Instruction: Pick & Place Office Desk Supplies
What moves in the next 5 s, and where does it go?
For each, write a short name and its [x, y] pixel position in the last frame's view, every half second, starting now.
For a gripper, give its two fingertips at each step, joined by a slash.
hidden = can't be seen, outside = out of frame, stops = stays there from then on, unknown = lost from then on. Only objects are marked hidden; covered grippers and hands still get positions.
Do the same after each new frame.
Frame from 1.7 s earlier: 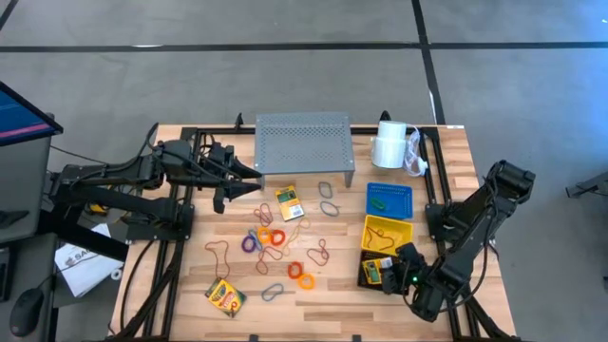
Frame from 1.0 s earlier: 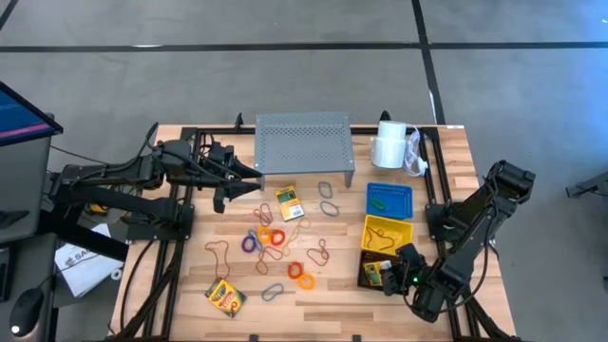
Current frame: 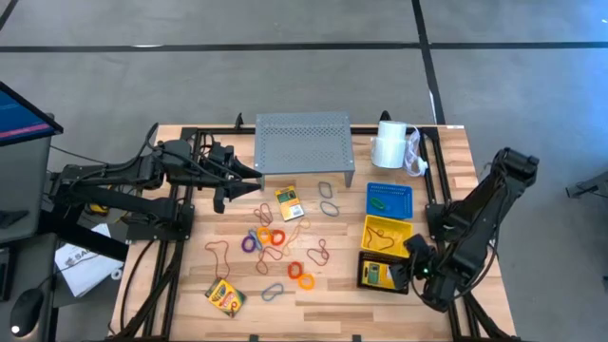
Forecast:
robot's left gripper: [262, 176]/[261, 186] [264, 179]/[263, 189] [245, 181]/[244, 191] [240, 179]/[239, 190] [242, 181]/[241, 192] stops
robot's right gripper: [390, 268]/[397, 264] [372, 249]/[376, 244] [349, 231]/[352, 226] [329, 246]/[332, 241] [322, 253]/[325, 248] [317, 247]/[323, 240] [319, 248]/[326, 241] [324, 253]/[329, 247] [325, 249]/[325, 249] [328, 243]/[328, 243] [362, 229]/[362, 229]

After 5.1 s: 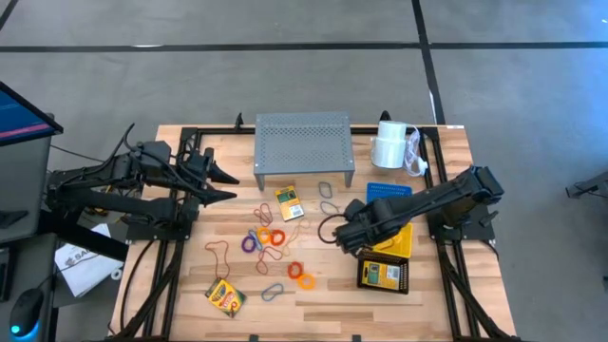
robot's right gripper: [369, 227]/[369, 227] [388, 227]/[388, 227] [383, 227]/[383, 227] [381, 234]/[383, 233] [379, 239]/[388, 233] [377, 235]/[383, 233] [381, 234]/[387, 233] [385, 228]/[390, 229] [384, 231]/[391, 233] [378, 228]/[383, 230] [353, 205]/[356, 203]

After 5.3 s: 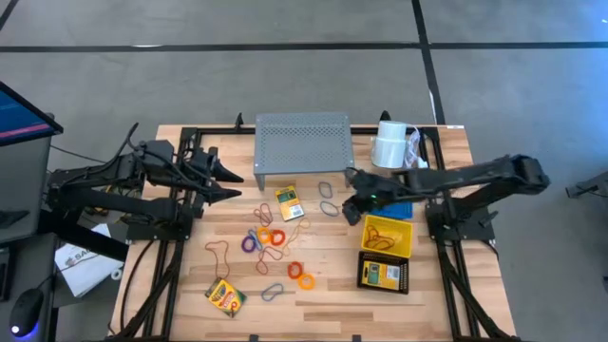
robot's right gripper: [342, 204]/[345, 202] [334, 210]/[336, 207] [330, 217]/[334, 208] [333, 216]/[336, 209] [333, 215]/[333, 215] [338, 210]/[338, 210] [368, 209]/[368, 209] [392, 235]/[392, 235] [388, 238]/[392, 236] [380, 239]/[390, 234] [368, 238]/[377, 236]

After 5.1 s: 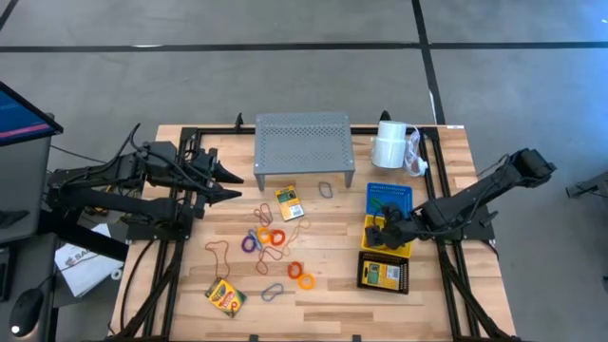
robot's right gripper: [368, 238]/[378, 237] [355, 221]/[362, 218] [338, 210]/[340, 205] [321, 211]/[323, 201] [324, 204]/[326, 194] [324, 205]/[326, 197] [325, 206]/[328, 198] [325, 207]/[327, 200] [328, 205]/[328, 204] [328, 206]/[328, 206] [328, 213]/[328, 213]

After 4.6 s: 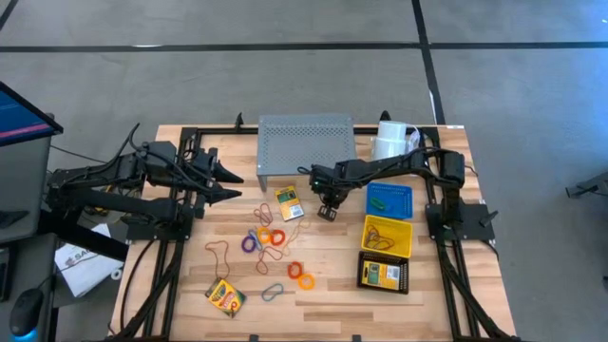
robot's right gripper: [328, 206]/[328, 206] [328, 216]/[328, 216] [326, 216]/[327, 213] [325, 208]/[327, 199] [325, 204]/[328, 195] [326, 204]/[328, 197] [327, 202]/[327, 202] [325, 215]/[325, 215] [320, 222]/[320, 222] [330, 209]/[330, 209] [368, 223]/[368, 223]

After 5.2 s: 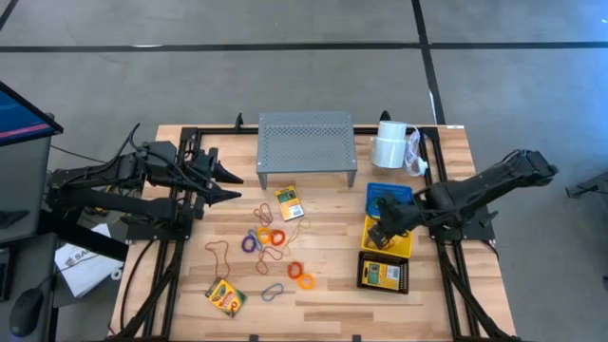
robot's left gripper: [244, 184]/[242, 196] [244, 185]/[241, 196] [244, 185]/[241, 196] [243, 186]/[241, 198] [243, 187]/[241, 198] [243, 187]/[241, 198] [243, 187]/[241, 198] [248, 197]/[244, 208] [244, 198]/[240, 209] stops
robot's right gripper: [377, 231]/[377, 231] [386, 240]/[386, 240] [383, 238]/[384, 237] [375, 243]/[386, 239] [383, 240]/[391, 237] [386, 245]/[391, 238] [363, 249]/[368, 242] [325, 264]/[325, 261] [312, 288]/[313, 281] [303, 294]/[304, 286] [305, 288]/[306, 283]

